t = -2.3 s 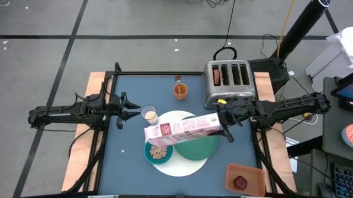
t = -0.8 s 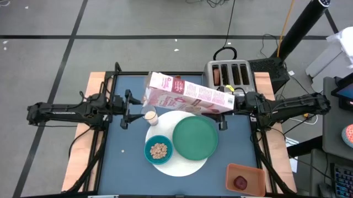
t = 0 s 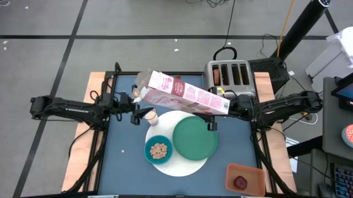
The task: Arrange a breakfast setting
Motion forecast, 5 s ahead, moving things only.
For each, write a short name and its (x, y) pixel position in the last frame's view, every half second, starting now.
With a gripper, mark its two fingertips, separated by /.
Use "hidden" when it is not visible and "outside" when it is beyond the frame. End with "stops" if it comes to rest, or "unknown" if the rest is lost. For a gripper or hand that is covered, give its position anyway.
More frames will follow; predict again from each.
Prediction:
robot's left gripper: (154, 96)/(154, 108) (158, 94)/(159, 107) (170, 93)/(171, 109) (174, 94)/(175, 111) (172, 93)/(173, 111) (172, 92)/(173, 110) (172, 95)/(173, 109) (172, 99)/(172, 105) stops
robot's right gripper: (194, 112)/(194, 101) (188, 111)/(189, 101) (188, 111)/(189, 101) (188, 111)/(188, 101) (187, 112)/(187, 101) (186, 113)/(186, 103) (185, 113)/(186, 104) (186, 113)/(186, 103) (187, 112)/(187, 102) (186, 116)/(186, 103) (186, 120)/(186, 101)

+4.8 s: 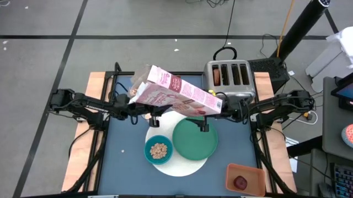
pink cereal box: (178, 92) (176, 91) (168, 85) (150, 74) (125, 60) (115, 57) (118, 66) (120, 72) (120, 74) (120, 75) (124, 77)
robot's left gripper: (172, 99)/(172, 104) (171, 98)/(171, 103) (165, 94)/(165, 100) (144, 81)/(146, 87) (119, 70)/(123, 73) (111, 71)/(115, 74) (112, 80)/(116, 81) (114, 85)/(118, 86) (116, 87)/(120, 88) (115, 87)/(119, 88) (120, 90)/(124, 92)
robot's right gripper: (186, 119)/(186, 102) (186, 113)/(188, 95) (192, 111)/(195, 94) stops

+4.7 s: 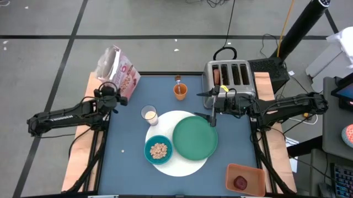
pink cereal box: (120, 75) (126, 79) (126, 79) (125, 78) (122, 77) stops
robot's left gripper: (116, 87)/(120, 88) (120, 90)/(124, 92) (120, 90)/(124, 92) (119, 89)/(123, 91) (116, 88)/(123, 90) (114, 86)/(124, 89) (112, 85)/(125, 89) (110, 82)/(123, 86) (108, 77)/(121, 80) (104, 72)/(117, 75) (99, 65)/(113, 67)

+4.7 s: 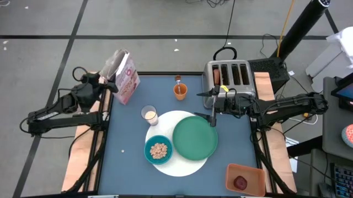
robot's left gripper: (102, 71)/(116, 73) (103, 61)/(115, 66) (127, 73)/(134, 85) (145, 90)/(149, 105) (148, 100)/(151, 113) stops
robot's right gripper: (194, 112)/(197, 95) (194, 112)/(197, 95) (195, 112)/(197, 95) (195, 103)/(199, 88) (200, 77)/(211, 66) (213, 67)/(227, 62) (211, 76)/(223, 71) (210, 78)/(219, 74) (211, 77)/(219, 74) stops

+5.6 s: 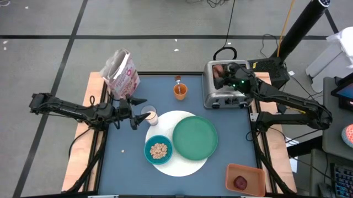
brown bagel half: (218, 73) (216, 75) (210, 84) (201, 108) (197, 125) (195, 131) (195, 133) (196, 134) (196, 135) stops
robot's right gripper: (218, 71)/(220, 70) (216, 71)/(218, 70) (209, 81)/(211, 79) (199, 108)/(200, 105) (195, 127)/(195, 124) (193, 133)/(193, 129) (192, 134)/(192, 131) (192, 134)/(192, 131) (193, 138)/(193, 135) (193, 139)/(193, 133) (193, 141)/(193, 131)

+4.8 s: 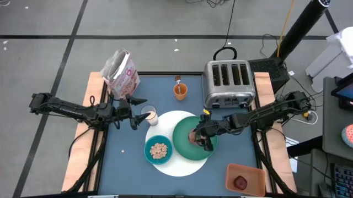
robot's right gripper: (193, 141)/(193, 132) (193, 142)/(192, 130) (196, 148)/(193, 134) (208, 154)/(202, 139) (223, 167)/(216, 152) (231, 175)/(231, 161) (237, 178)/(244, 168) (237, 182)/(249, 175) (235, 184)/(247, 176) (236, 185)/(247, 177) (236, 187)/(247, 179)

